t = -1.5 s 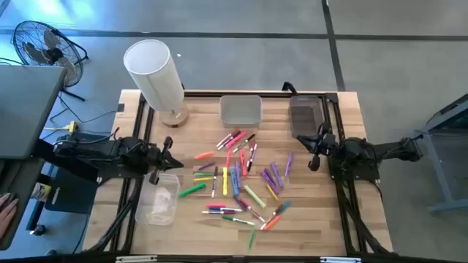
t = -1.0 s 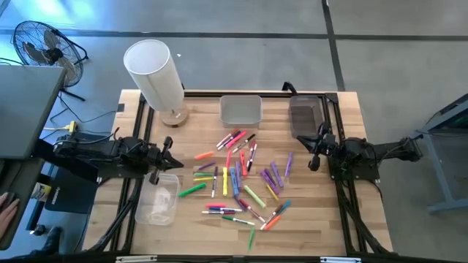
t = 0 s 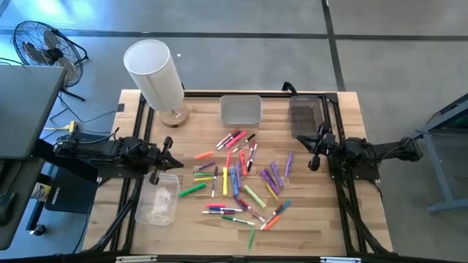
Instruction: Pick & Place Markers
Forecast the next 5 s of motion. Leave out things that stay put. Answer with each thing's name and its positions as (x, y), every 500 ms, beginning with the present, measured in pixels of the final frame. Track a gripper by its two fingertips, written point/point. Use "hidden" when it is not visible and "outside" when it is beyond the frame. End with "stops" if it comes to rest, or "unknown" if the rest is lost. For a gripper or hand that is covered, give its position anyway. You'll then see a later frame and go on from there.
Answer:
robot's left gripper: (184, 168)/(184, 168) (184, 168)/(184, 168) (184, 168)/(184, 168) (184, 168)/(184, 168) (184, 168)/(184, 168) (184, 167)/(184, 167) (185, 165)/(185, 165) (187, 153)/(187, 153) (204, 140)/(204, 140) (210, 147)/(212, 152) (207, 152)/(209, 158)

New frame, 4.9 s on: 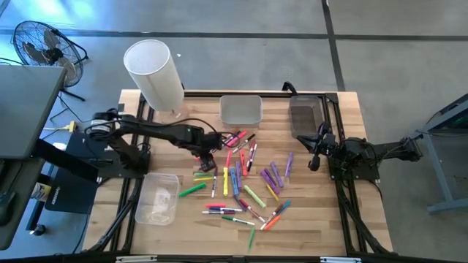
orange marker: (204, 155) (204, 155) (204, 155) (204, 155) (208, 150) (213, 145) (218, 140) (228, 129) (238, 118) stops
robot's left gripper: (207, 151)/(210, 157) (206, 153)/(208, 159) (205, 153)/(208, 158) (205, 152)/(208, 157) (207, 153)/(207, 154) (206, 151)/(207, 152) (226, 129)/(227, 130) (241, 106)/(242, 107) (241, 110)/(243, 113) (240, 116)/(242, 120) (240, 135)/(240, 136)

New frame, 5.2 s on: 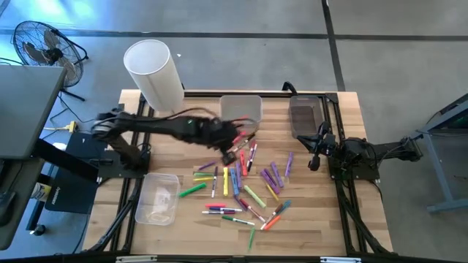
purple highlighter with clear cap: (288, 167) (288, 167) (288, 167) (288, 167) (288, 167) (288, 167) (289, 168) (292, 169) (295, 170) (294, 160) (304, 119)
robot's left gripper: (231, 144)/(231, 144) (207, 151)/(207, 151) (195, 149)/(195, 149) (195, 148)/(195, 148) (196, 152)/(196, 152) (196, 152)/(196, 152) (196, 152)/(196, 152) (196, 152)/(196, 152) (196, 147)/(196, 147) (196, 145)/(196, 145) (196, 141)/(196, 141)
robot's right gripper: (297, 137)/(297, 137) (296, 139)/(296, 139) (294, 132)/(294, 132) (287, 132)/(287, 132) (293, 151)/(293, 151) (287, 159)/(292, 159) (288, 161)/(294, 162) (292, 164)/(295, 164) (292, 165)/(295, 164) (290, 151)/(292, 151) (298, 106)/(300, 105)

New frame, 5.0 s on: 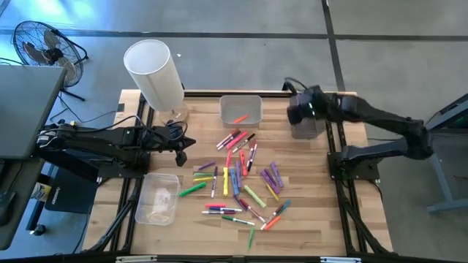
robot's left gripper: (196, 141)/(196, 141) (196, 140)/(196, 140) (196, 140)/(196, 140) (195, 138)/(196, 142) (197, 135)/(200, 140) (209, 138)/(212, 144) (214, 162)/(219, 164) (212, 169)/(218, 170) (214, 171)/(219, 172) (217, 170)/(218, 170) (217, 162)/(218, 162)
robot's right gripper: (298, 106)/(300, 105) (300, 111)/(302, 111) (299, 118)/(303, 117) (307, 114)/(312, 113) (299, 124)/(300, 124) (291, 146)/(291, 146) (292, 152)/(292, 152) stops

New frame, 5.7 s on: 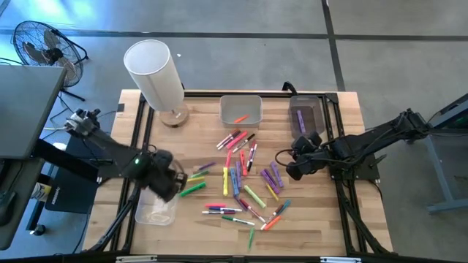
purple highlighter: (276, 175) (276, 175) (276, 175) (276, 175) (276, 175) (276, 175) (276, 175) (278, 175) (284, 162) (294, 142) (303, 121)
robot's left gripper: (171, 177)/(172, 177) (166, 190)/(167, 190) (164, 191)/(170, 193) (164, 168)/(166, 169) (192, 152)/(192, 152) (210, 150)/(210, 150) (210, 157)/(210, 157) (210, 158)/(210, 158) (210, 159)/(210, 159) (210, 158)/(210, 158) (216, 153)/(216, 153)
robot's right gripper: (288, 153)/(288, 153) (285, 154)/(285, 154) (285, 154)/(285, 154) (284, 154)/(285, 154) (278, 152)/(278, 152) (268, 152)/(268, 152) (274, 164)/(275, 164) (272, 170)/(276, 167) (275, 172)/(277, 171) (278, 156)/(280, 155) (294, 114)/(296, 113)

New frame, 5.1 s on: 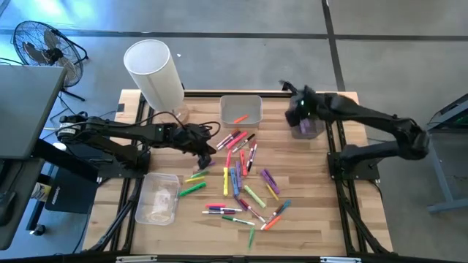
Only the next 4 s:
thin purple marker: (206, 166) (206, 166) (206, 166) (206, 166) (206, 166) (206, 166) (206, 165) (204, 153) (220, 128)
robot's left gripper: (217, 152)/(217, 152) (217, 151)/(217, 151) (217, 151)/(217, 151) (215, 144)/(217, 148) (211, 156)/(213, 160) (209, 161)/(211, 165) (208, 161)/(208, 162) (206, 150)/(207, 151) (228, 119)/(228, 120)
robot's right gripper: (298, 109)/(301, 108) (303, 112)/(306, 111) (304, 116)/(310, 114) (302, 113)/(302, 113) (294, 131)/(294, 131) (291, 138)/(291, 138) (294, 146)/(294, 146) (292, 160)/(292, 160) (285, 166)/(285, 166)

